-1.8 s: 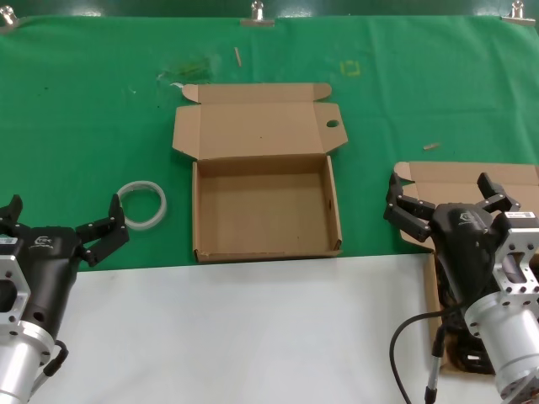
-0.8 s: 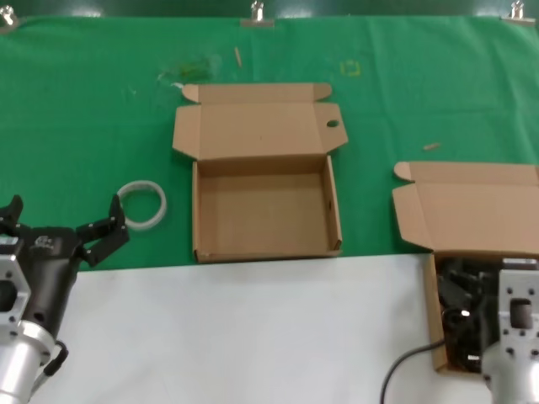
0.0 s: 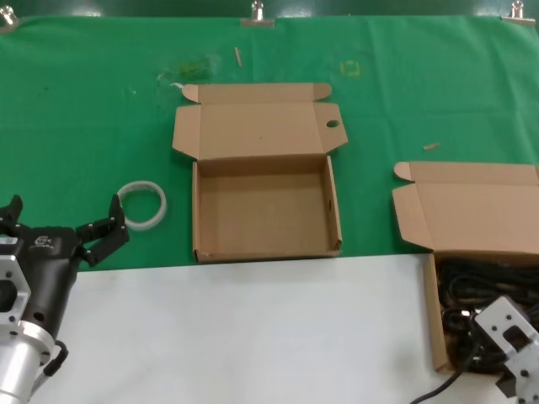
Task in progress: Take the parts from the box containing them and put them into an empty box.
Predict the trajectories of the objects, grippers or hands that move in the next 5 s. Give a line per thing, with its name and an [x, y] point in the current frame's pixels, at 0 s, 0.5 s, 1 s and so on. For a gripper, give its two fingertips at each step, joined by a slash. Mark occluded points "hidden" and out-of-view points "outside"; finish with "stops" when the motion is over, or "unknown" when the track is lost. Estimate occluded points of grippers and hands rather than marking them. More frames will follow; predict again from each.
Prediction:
black bundled power cord: [500, 308] [500, 308] [500, 308] [500, 308] [502, 304] [507, 282] [492, 238] [441, 175] [384, 134] [334, 133] [313, 159]
black bundled power cord: [498, 327] [498, 327] [498, 327] [498, 326] [498, 320] [501, 294] [484, 246] [434, 180] [382, 138] [336, 147] [309, 172]
robot's right gripper: [516, 362]/outside [510, 353]/outside [507, 344]/outside [505, 334]/[537, 278] [510, 320]/[527, 292] [511, 304]/[519, 292] [487, 239]/[493, 229] [424, 181]/[428, 171] [382, 131]/[386, 120] [321, 143]/[325, 132] [305, 168]/[309, 158]

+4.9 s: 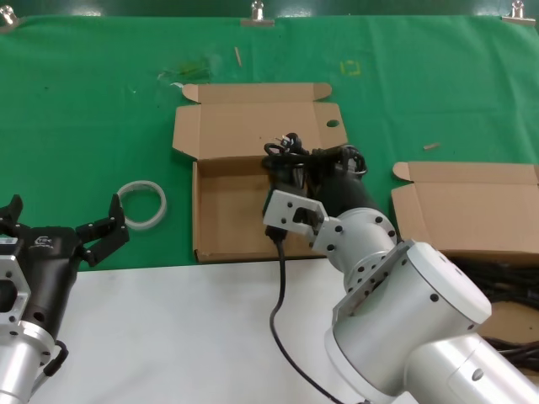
black bundled power cord: [314, 157] [308, 166] [302, 175] [297, 182] stops
black bundled power cord: [312, 170] [301, 181] [290, 192] [282, 198] [279, 212] [276, 225] stops
robot's right gripper: [309, 166]/[313, 156] [292, 177]/[296, 166] [297, 192]/[301, 182] [294, 192]/[298, 182] [292, 193]/[298, 181] [290, 199]/[301, 176] [286, 211]/[312, 163] [296, 197]/[350, 143] [317, 177]/[392, 137] [345, 165]/[430, 140] [374, 165]/[462, 155]

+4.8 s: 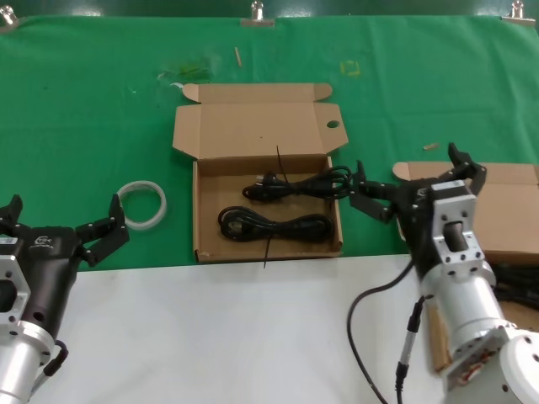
robot's right gripper: [363, 163]/[450, 148] [391, 171]/[479, 168] [400, 177]/[486, 176] stops

